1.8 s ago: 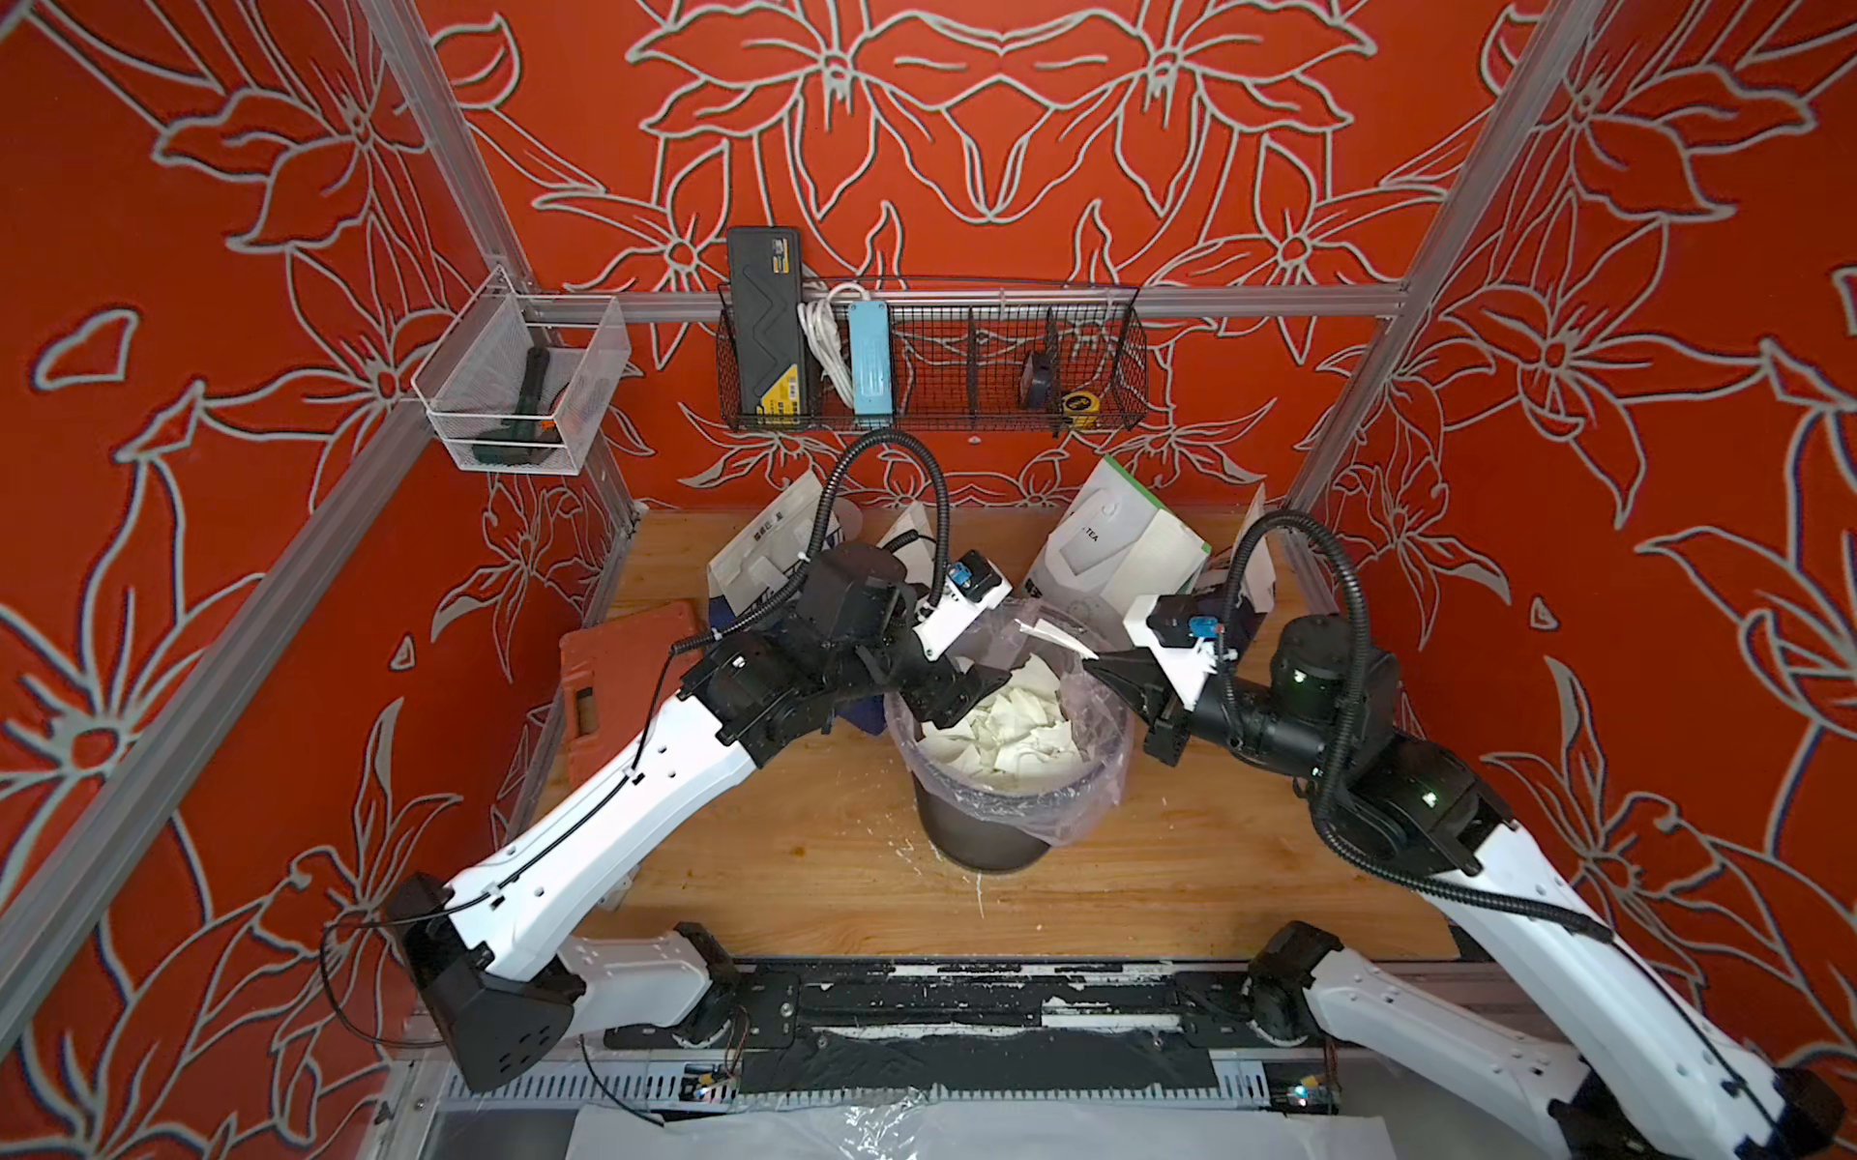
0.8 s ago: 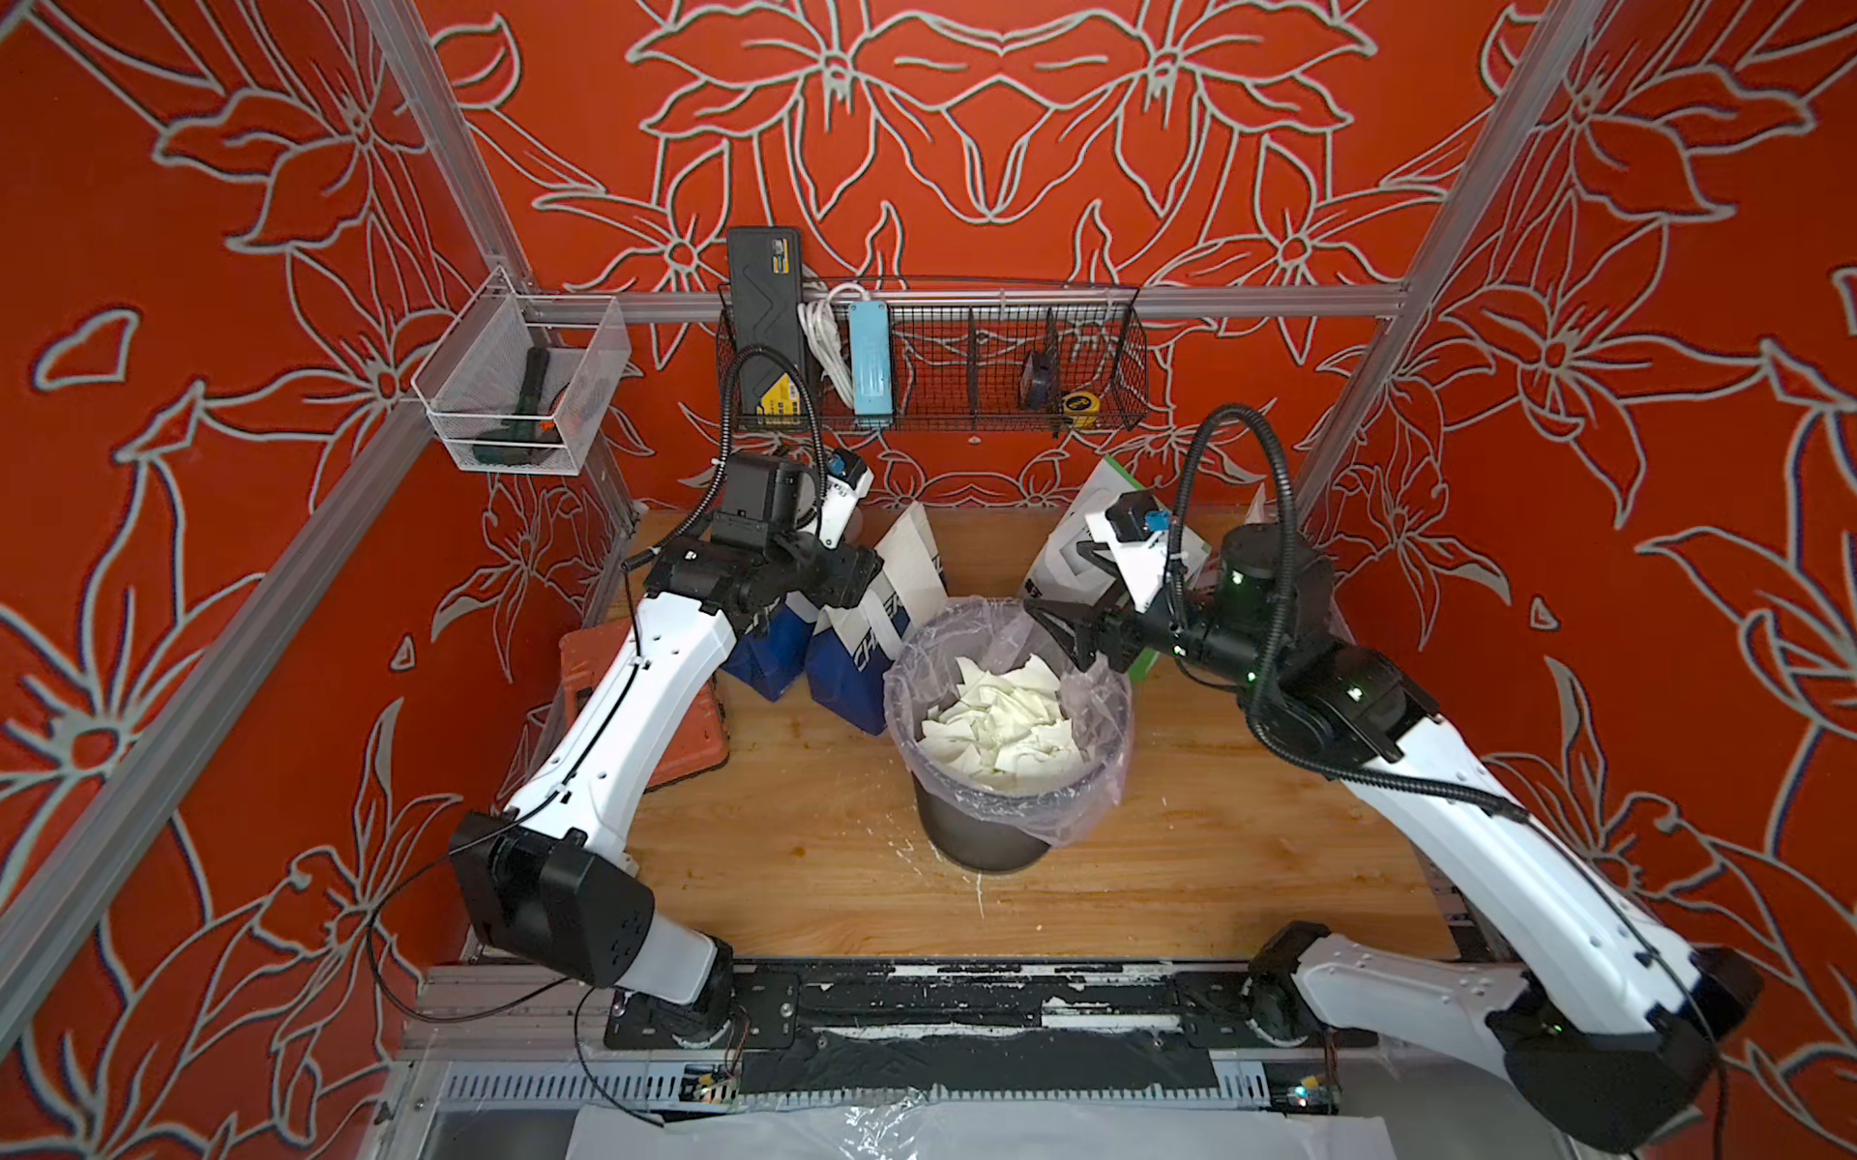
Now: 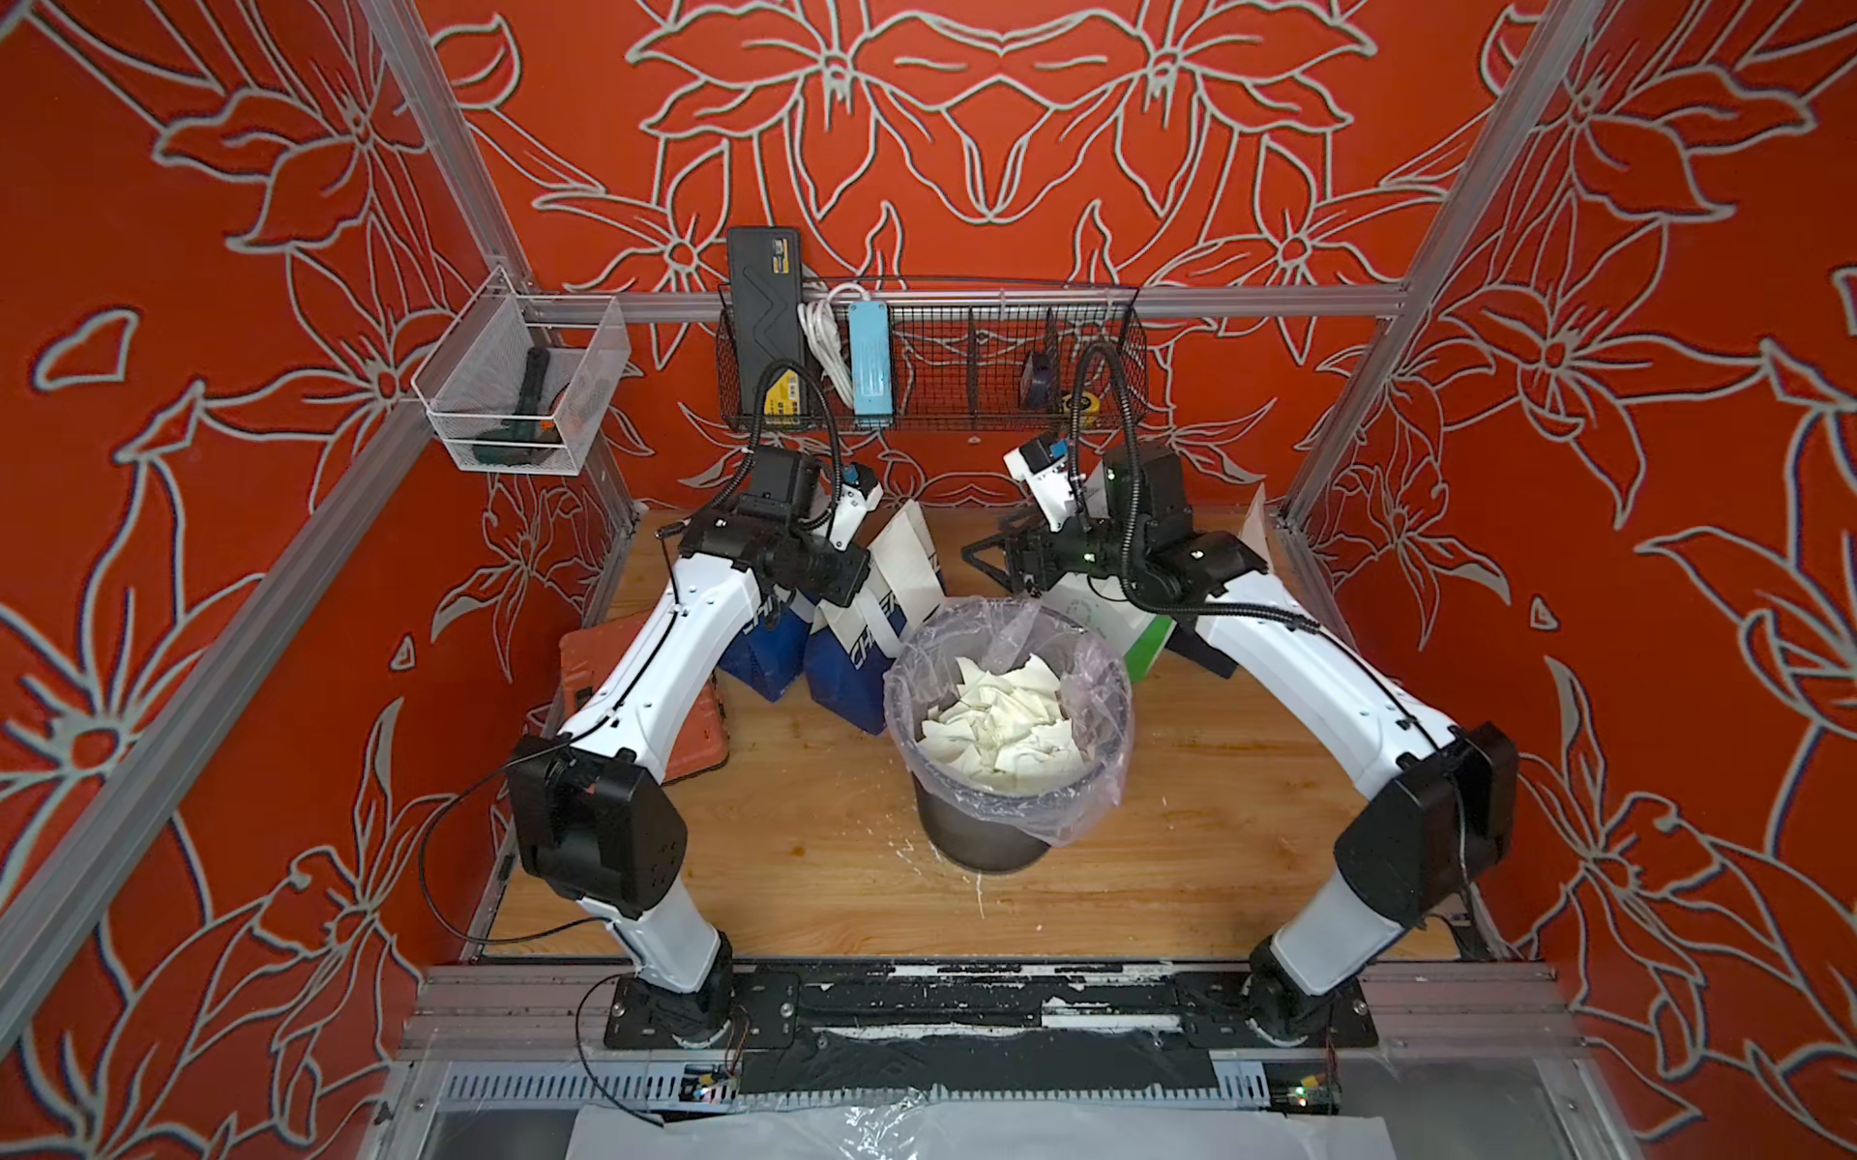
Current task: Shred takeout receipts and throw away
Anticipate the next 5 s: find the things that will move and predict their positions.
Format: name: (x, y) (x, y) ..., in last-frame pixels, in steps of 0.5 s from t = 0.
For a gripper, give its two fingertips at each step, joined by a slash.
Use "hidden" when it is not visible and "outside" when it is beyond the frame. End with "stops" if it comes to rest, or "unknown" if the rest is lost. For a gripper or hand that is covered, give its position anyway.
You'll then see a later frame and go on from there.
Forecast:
white paper receipt: (911, 563) (915, 564) (917, 565) (917, 565) (918, 565) (926, 560) (942, 545) (994, 524) (1034, 531) (1026, 552) (1029, 552)
robot's left gripper: (858, 569)/(867, 573) (873, 574)/(873, 574) (877, 576)/(878, 577) (877, 575)/(878, 576) (878, 575)/(879, 575) (873, 572)/(874, 573) (864, 567)/(865, 568) (856, 543)/(892, 564) (971, 545)/(1004, 609) (1023, 555)/(1060, 628) (990, 531)/(1041, 598)
robot's right gripper: (965, 551)/(1000, 525) (931, 559)/(955, 541) (920, 555)/(938, 540) (918, 556)/(924, 548) (910, 555)/(913, 550) (912, 552)/(912, 552) (934, 512)/(934, 511) (990, 494)/(991, 493) (1042, 494)/(1043, 493) (1023, 520)/(1024, 518) (1033, 520)/(1034, 519)

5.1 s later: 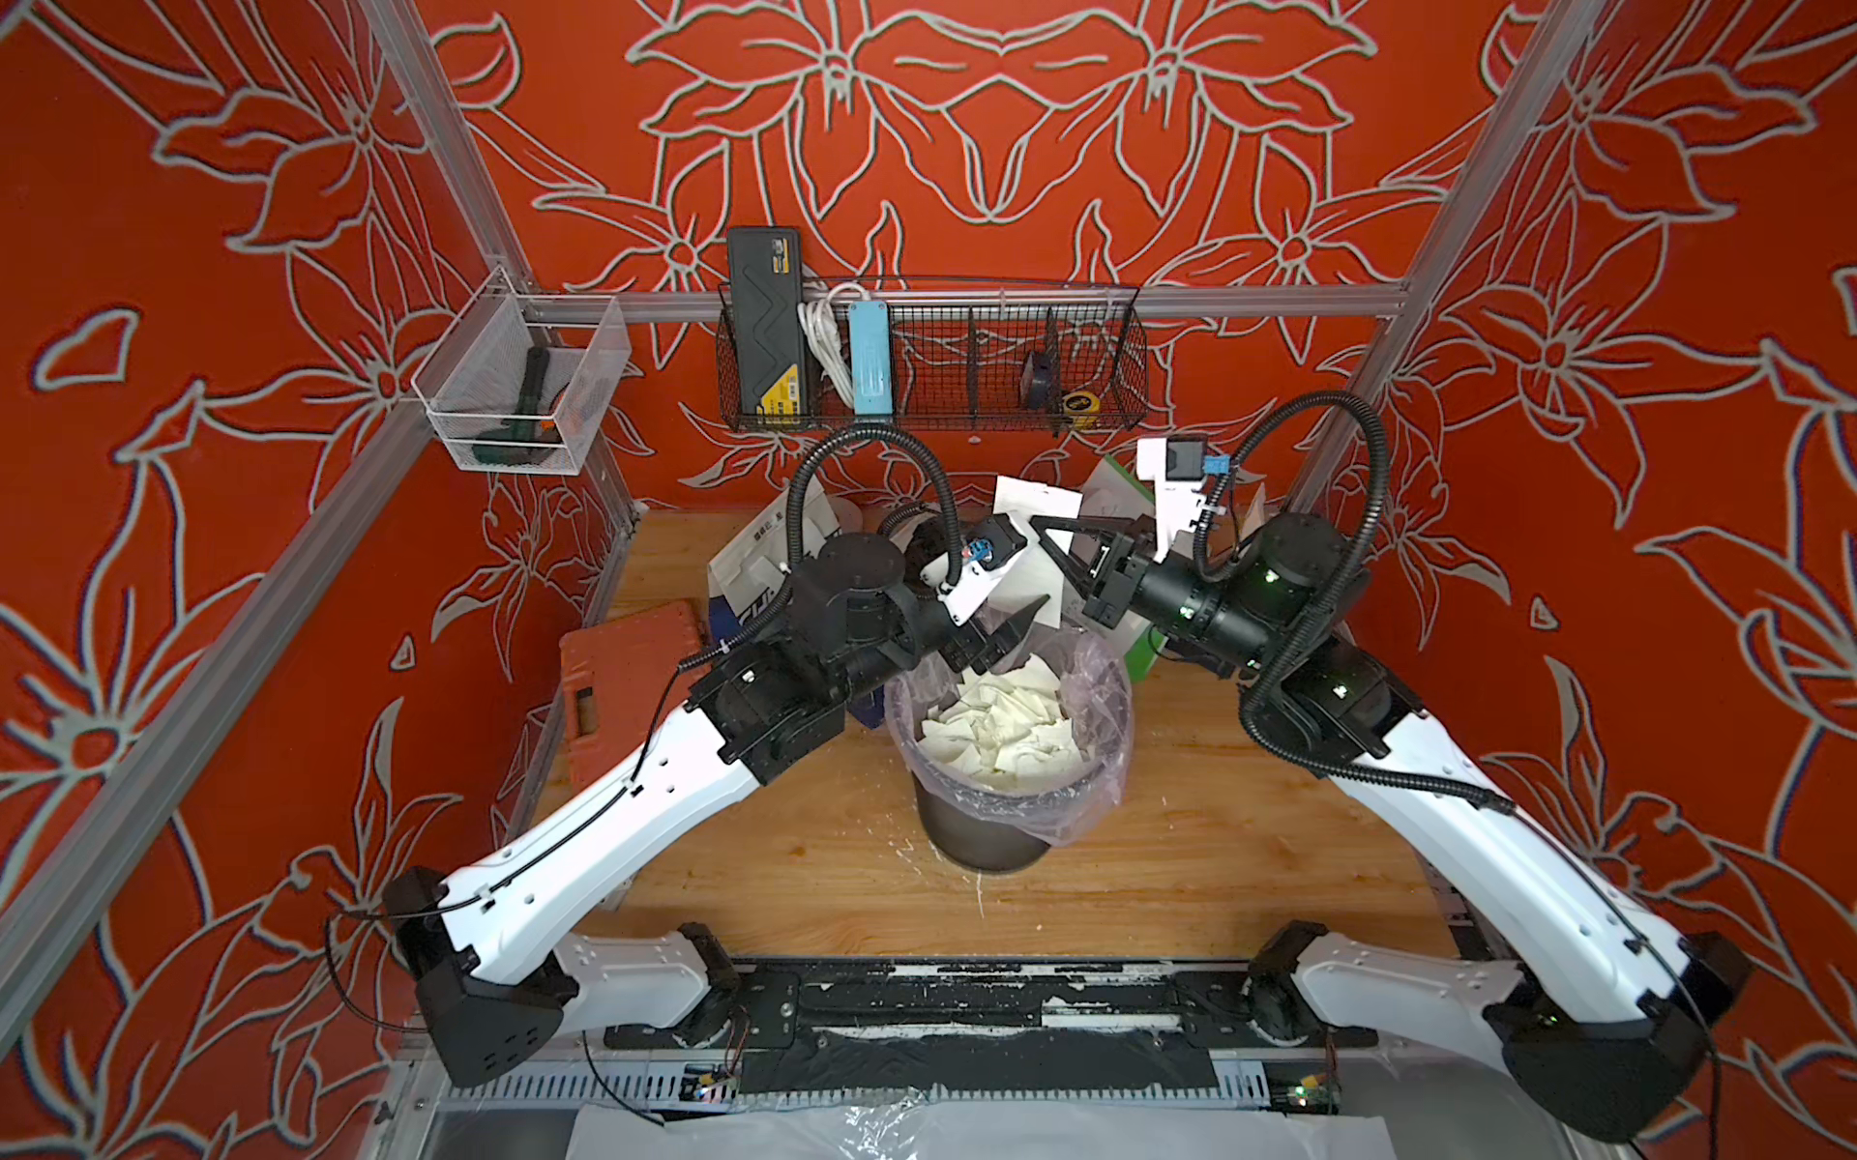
white paper receipt: (1030, 551) (1039, 542) (1042, 539) (1048, 538) (1057, 545) (1065, 557) stops
robot's left gripper: (993, 531)/(1045, 598) (1022, 541)/(1071, 608) (1025, 532)/(1074, 592) (1042, 532)/(1073, 570) (1057, 549)/(1058, 550) (1049, 564)/(1050, 566) (1009, 512)/(1010, 513) (1027, 567)/(1069, 632) (1056, 573)/(1088, 620) (1075, 591)/(1076, 592) (1058, 597)/(1059, 598)
robot's right gripper: (1032, 521)/(1033, 521) (1031, 519)/(1032, 518) (1030, 514)/(1031, 514) (1043, 520)/(1044, 520) (1043, 523)/(1045, 522) (1062, 540)/(1064, 540) (1073, 594)/(1076, 592) (1077, 558)/(1078, 557) (1064, 547)/(1065, 546) (1067, 558)/(1068, 558) (1062, 581)/(1064, 580)

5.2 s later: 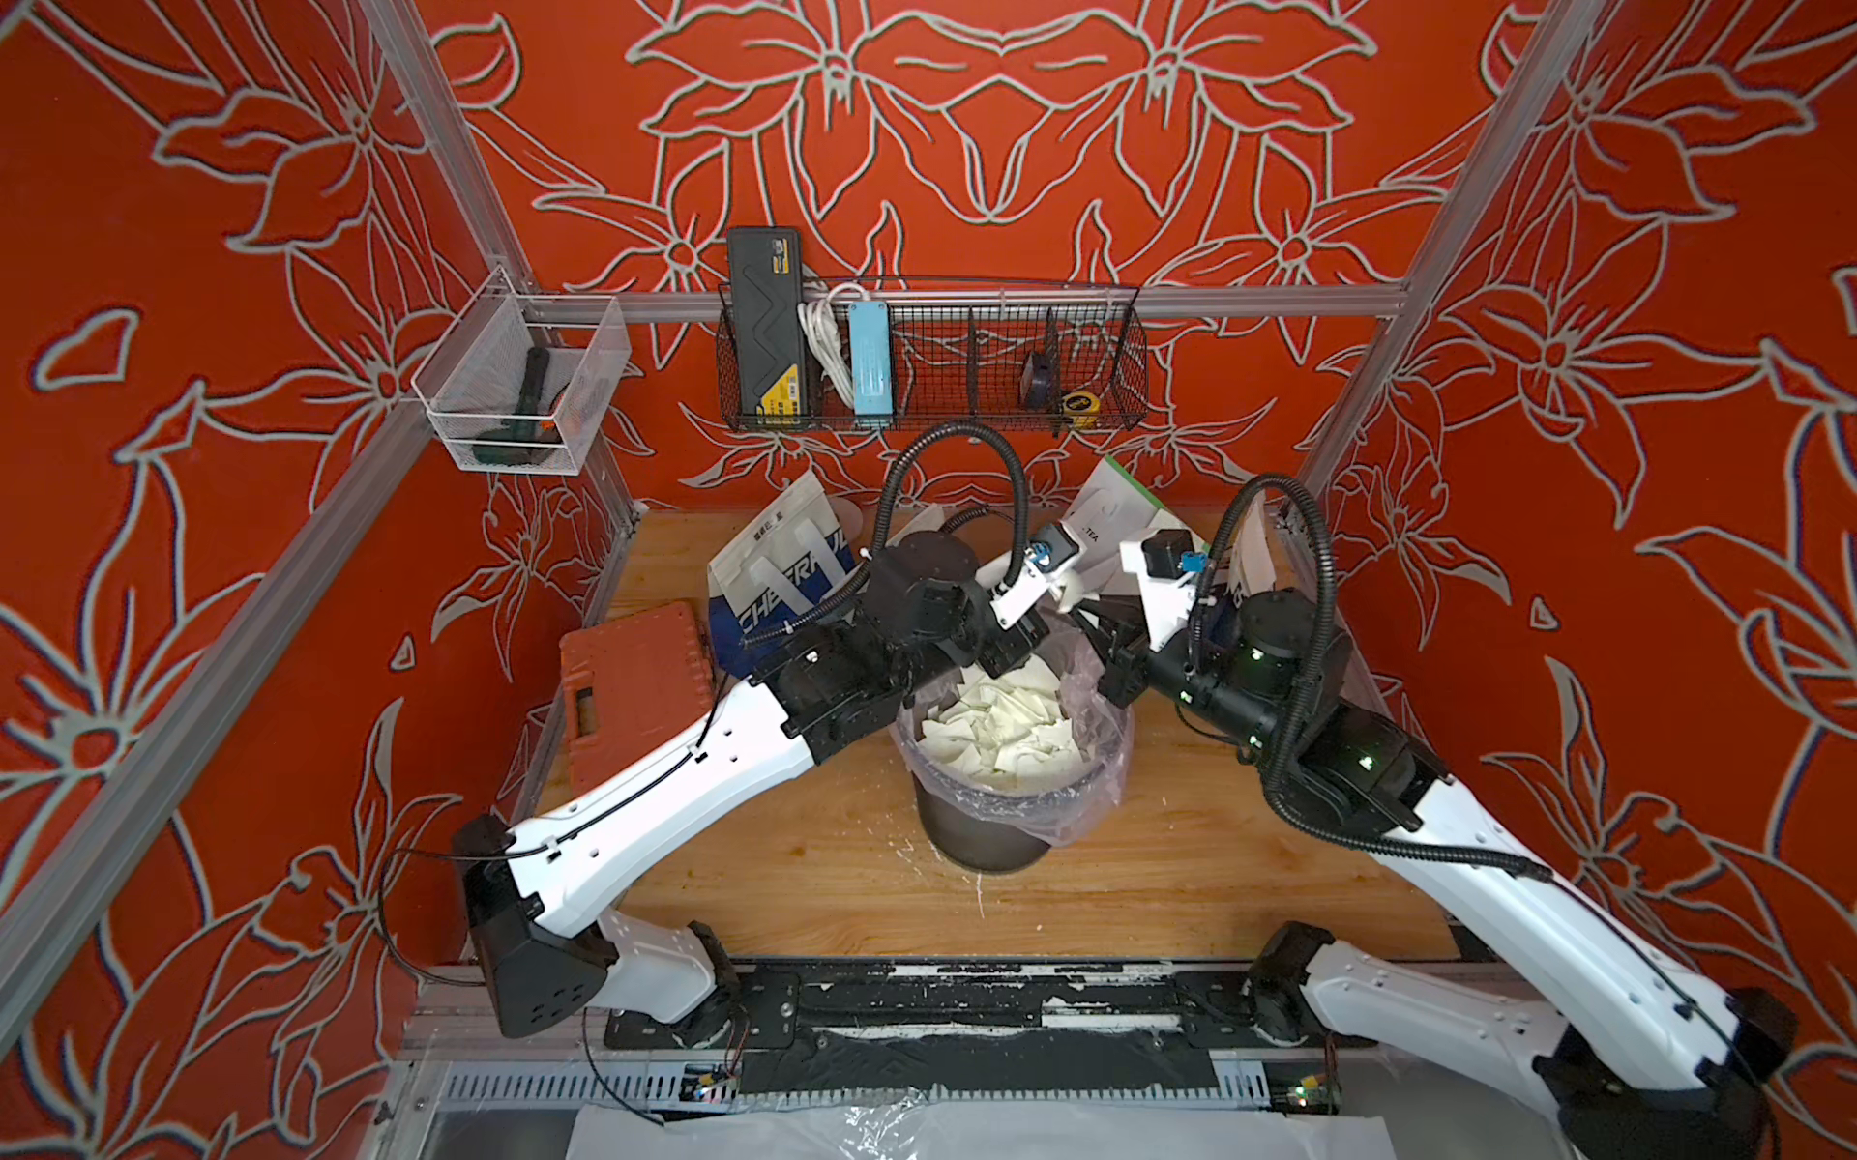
white paper receipt: (1062, 563) (1048, 496) (1056, 586) (1042, 615) (1014, 591) (981, 546) (984, 547) (1018, 587) (1013, 635) (1001, 671) (998, 684)
robot's left gripper: (1043, 576)/(1044, 577) (1023, 524)/(1024, 525) (1023, 623)/(1024, 624) (1024, 635)/(1024, 637) (1016, 620)/(1016, 622) (968, 553)/(969, 554) (979, 552)/(980, 553) (1026, 583)/(1033, 591) (1015, 586)/(1044, 621) (1014, 588)/(1049, 643) (996, 603)/(1036, 648)
robot's right gripper: (1064, 602)/(1066, 600) (1069, 657)/(1081, 648) (1036, 633)/(1062, 586) (1012, 619)/(1013, 617) (1024, 622)/(1026, 620) (1040, 673)/(1041, 670) (1015, 692)/(1042, 649) (991, 645)/(1012, 600) (1010, 649)/(1034, 604) (1013, 664)/(1033, 609) (1018, 679)/(1032, 615)

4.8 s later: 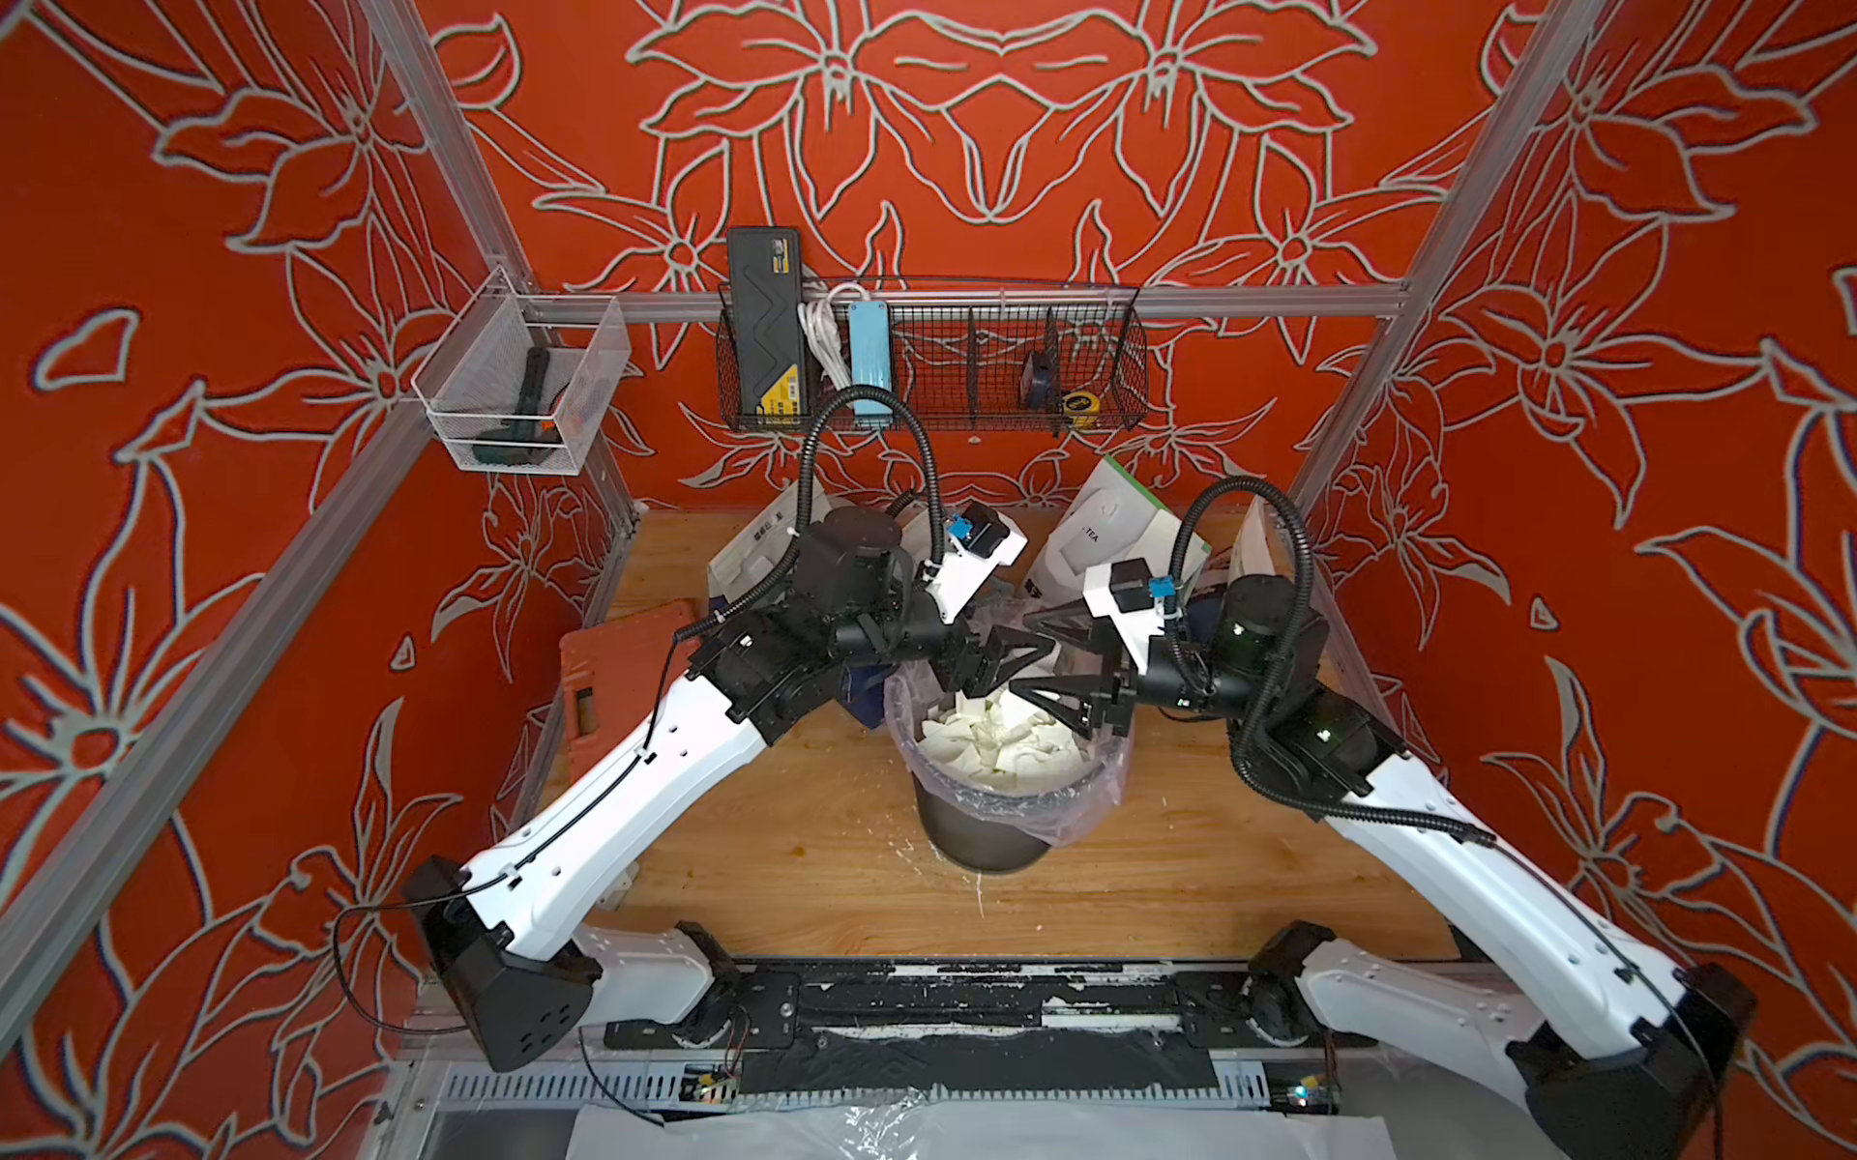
robot's left gripper: (1016, 595)/(1051, 647) (982, 613)/(1021, 660) (980, 622)/(1010, 682) (1016, 658)/(1021, 673) (985, 643)/(999, 664) (967, 572)/(1017, 639) (1049, 533)/(1093, 581) (1079, 530)/(1122, 565) (1090, 532)/(1131, 563) (1084, 531)/(1119, 556) (1101, 533)/(1125, 555)
robot's right gripper: (1012, 681)/(1025, 620) (1022, 670)/(1044, 609) (1017, 640)/(1044, 593) (1010, 637)/(1029, 592) (1046, 625)/(1083, 581) (1176, 571)/(1237, 555) (1200, 563)/(1238, 559) (1193, 559)/(1211, 555) (1185, 553)/(1187, 553) (1170, 559)/(1171, 558) (1153, 564)/(1154, 563)

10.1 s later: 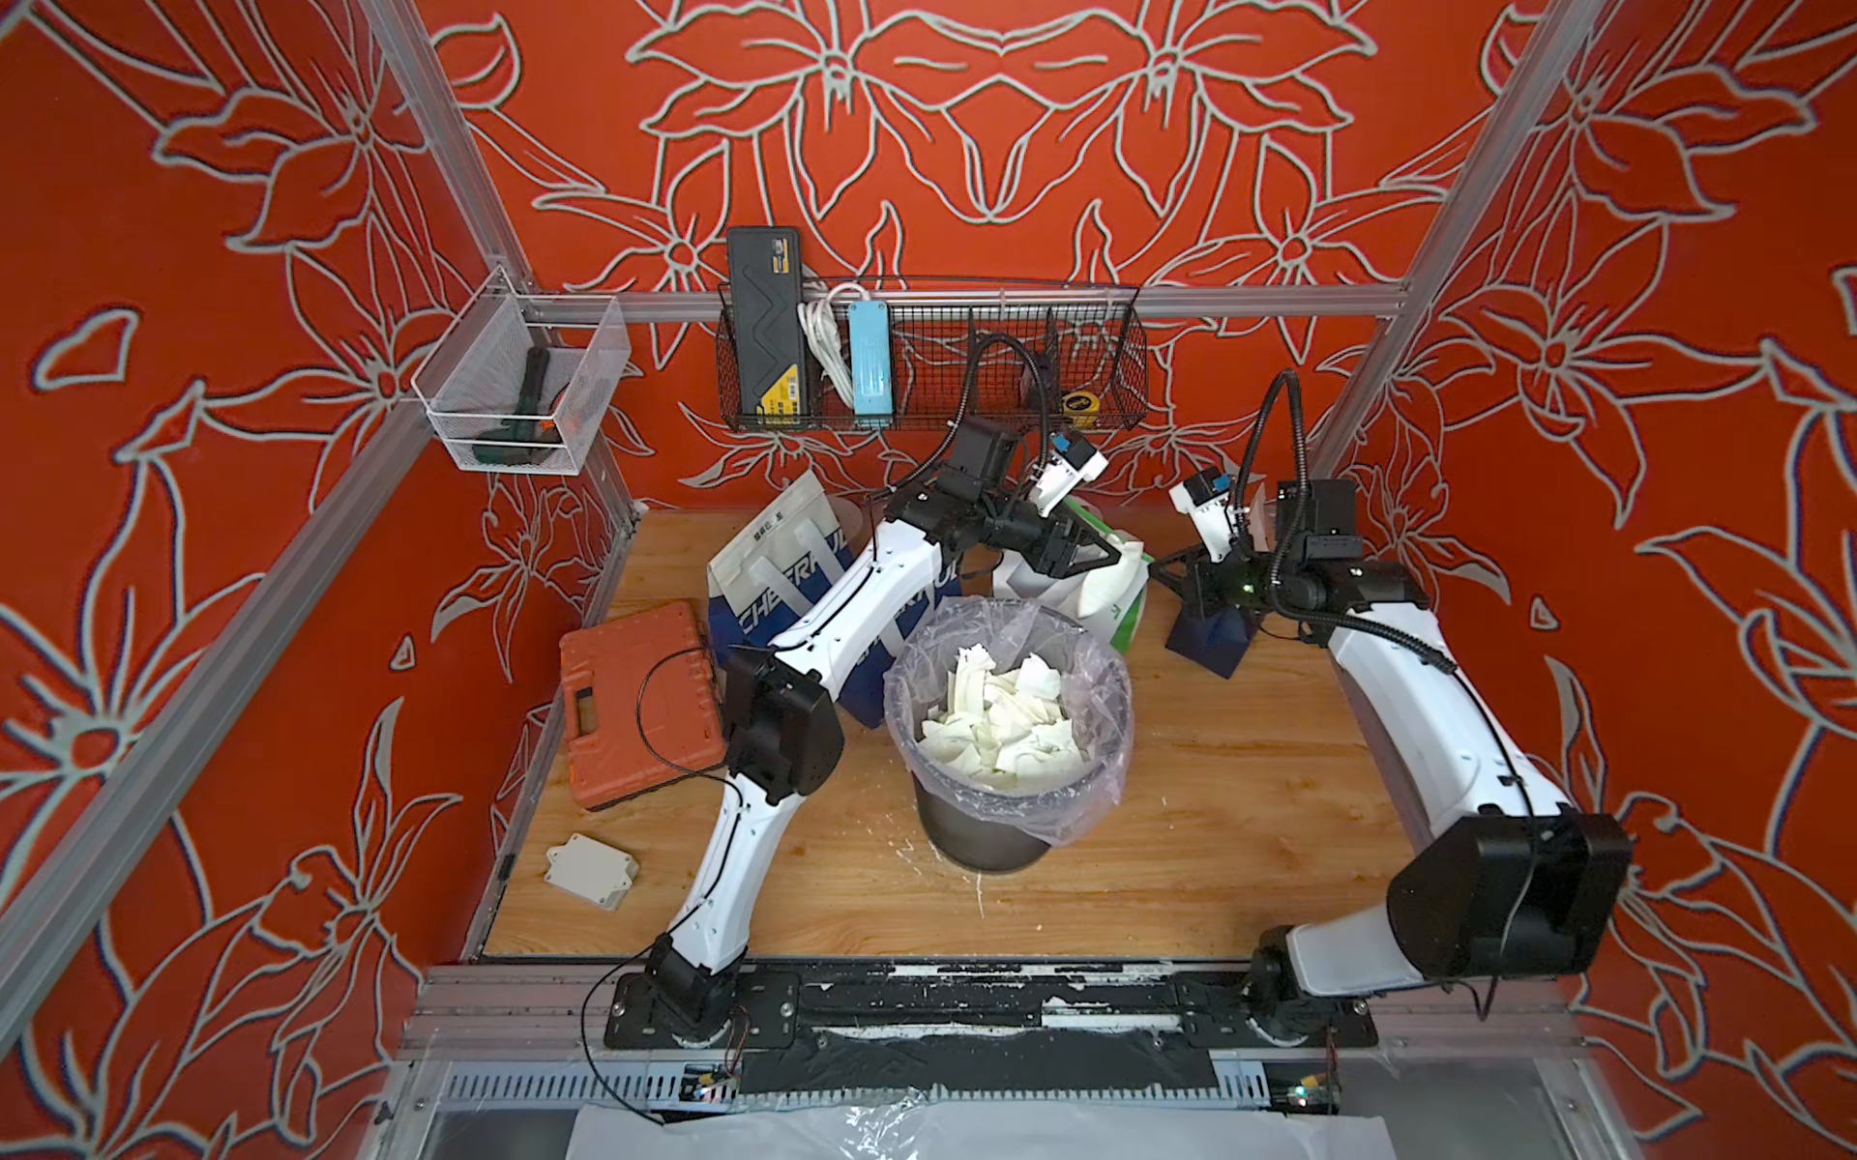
white paper receipt: (1108, 580) (1104, 578) (1103, 574) (1105, 563) (1112, 525) (1104, 513) (1094, 511) (1098, 520) (1101, 529) (1108, 534) (1123, 536)
robot's left gripper: (1100, 538)/(1119, 557) (1114, 552)/(1130, 568) (1126, 564)/(1126, 564) (1130, 554)/(1130, 555) (1142, 503)/(1142, 503) (1125, 504)/(1125, 505) (1110, 490)/(1111, 491) (1128, 519)/(1128, 521) (1118, 525)/(1119, 526) (1107, 531)/(1107, 532) (1058, 516)/(1084, 567)
robot's right gripper: (1152, 569)/(1154, 568) (1147, 567)/(1149, 566) (1142, 568)/(1143, 567) (1145, 568)/(1147, 567) (1147, 574)/(1149, 573) (1139, 583)/(1169, 567) (1127, 541)/(1146, 512) (1057, 572)/(1058, 541) (1054, 560)/(1054, 558) (1090, 544)/(1092, 542) (1096, 565)/(1097, 562)

